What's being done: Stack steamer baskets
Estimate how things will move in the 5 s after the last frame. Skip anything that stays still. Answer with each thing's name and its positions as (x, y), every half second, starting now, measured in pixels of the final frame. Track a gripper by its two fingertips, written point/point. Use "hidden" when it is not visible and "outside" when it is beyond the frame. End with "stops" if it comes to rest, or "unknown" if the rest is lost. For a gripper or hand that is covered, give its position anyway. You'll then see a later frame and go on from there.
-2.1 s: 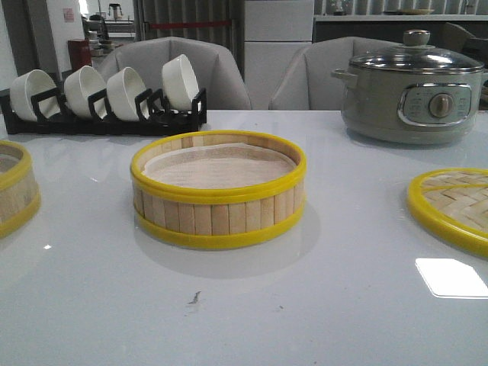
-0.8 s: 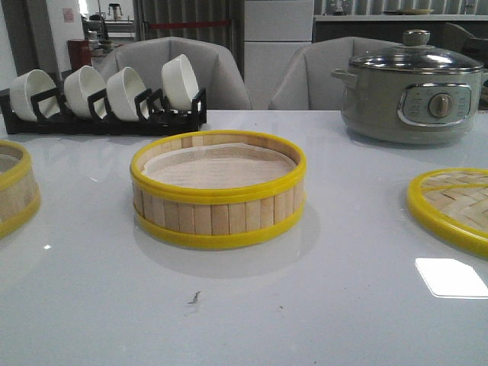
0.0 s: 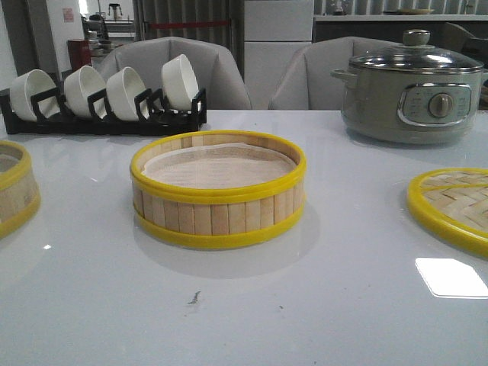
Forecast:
bamboo steamer basket with yellow rims: (15, 188) (15, 188) (15, 188) (15, 188) (15, 188) (15, 188) (15, 188) (15, 188) (15, 188) (16, 187) (39, 138)
robot's left gripper: outside outside outside outside outside outside outside outside outside outside outside/(10, 196)

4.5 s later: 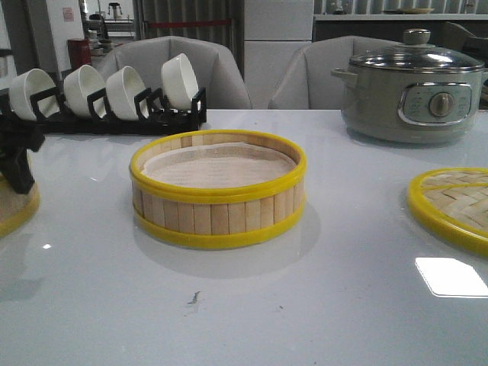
bamboo steamer basket with yellow rims: (15, 188) (38, 139) (61, 89) (116, 95) (192, 137) (209, 145) stops
robot's left gripper: outside outside/(10, 197) (62, 102)/(74, 103) (208, 22)/(220, 22) (265, 141)/(276, 143) (271, 144)/(282, 146) (273, 140)/(285, 143) (267, 135)/(294, 142) (262, 104)/(289, 113) (257, 44)/(269, 48) outside

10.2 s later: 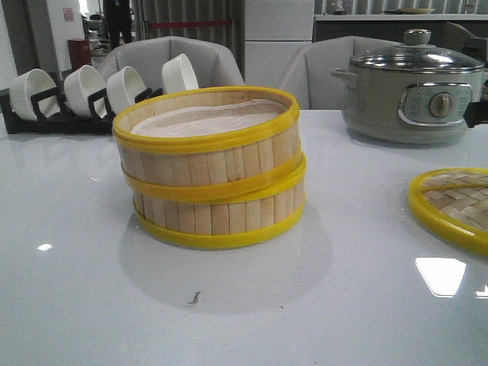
woven steamer lid with yellow rim: (454, 208) (454, 208) (453, 207) (453, 207) (453, 207) (453, 207) (453, 207) (453, 207) (453, 207) (453, 205) (450, 182)

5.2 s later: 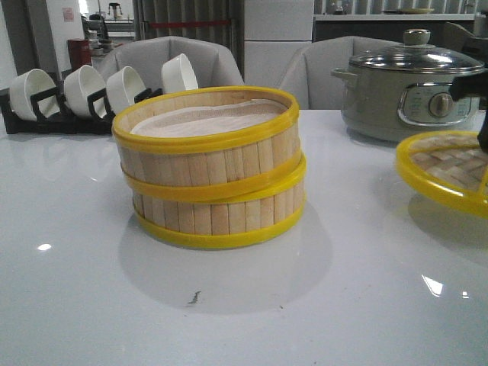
woven steamer lid with yellow rim: (448, 171) (349, 76) (253, 60) (198, 88) (202, 101) (204, 106) stops
robot's right gripper: outside (391, 29)/(412, 29) (239, 8)/(258, 9) (195, 39)/(215, 39) (195, 57)/(214, 57) (195, 62)/(213, 61) (195, 62)/(213, 62) (188, 61)/(217, 60) (205, 12)/(235, 13) outside outside

